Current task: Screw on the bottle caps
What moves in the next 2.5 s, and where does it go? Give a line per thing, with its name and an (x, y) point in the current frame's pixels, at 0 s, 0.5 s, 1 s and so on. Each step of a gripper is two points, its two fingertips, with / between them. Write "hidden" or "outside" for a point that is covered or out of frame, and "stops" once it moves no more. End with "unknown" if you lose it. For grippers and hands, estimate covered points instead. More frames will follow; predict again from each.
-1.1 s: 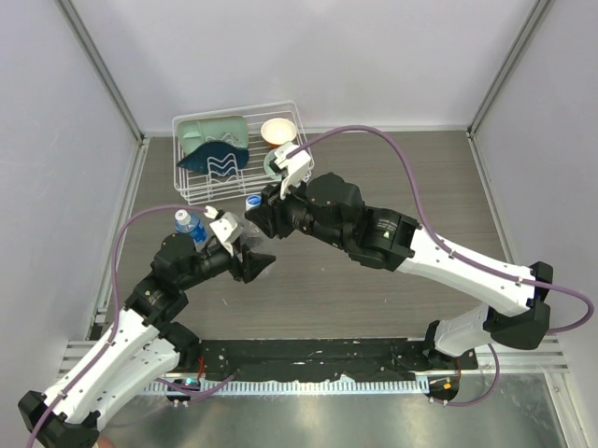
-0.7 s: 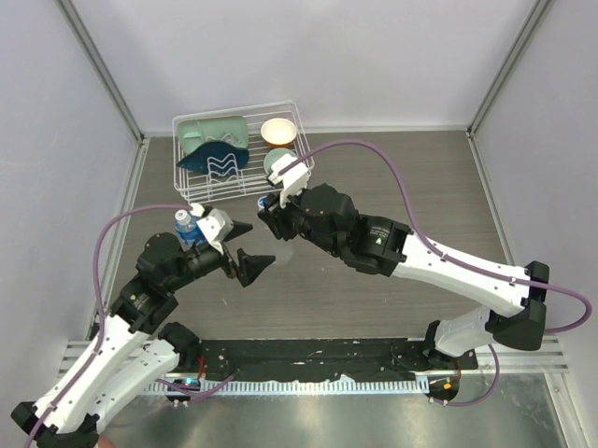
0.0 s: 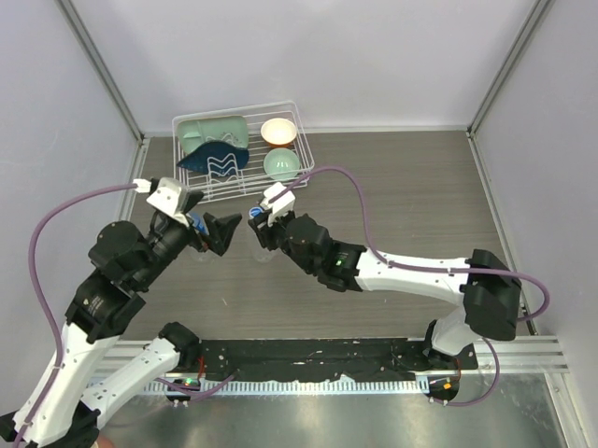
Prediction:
robot's left gripper: (206, 193)/(242, 213) (216, 203)/(250, 220) (209, 202)/(244, 216) (205, 199)/(242, 213) (198, 186)/(237, 198) (188, 170)/(228, 181)
robot's right gripper: (253, 219)/(262, 213) (252, 227)/(261, 222) (250, 229)/(263, 221) (241, 230)/(265, 213) (246, 223)/(277, 202) (287, 216)/(322, 196)

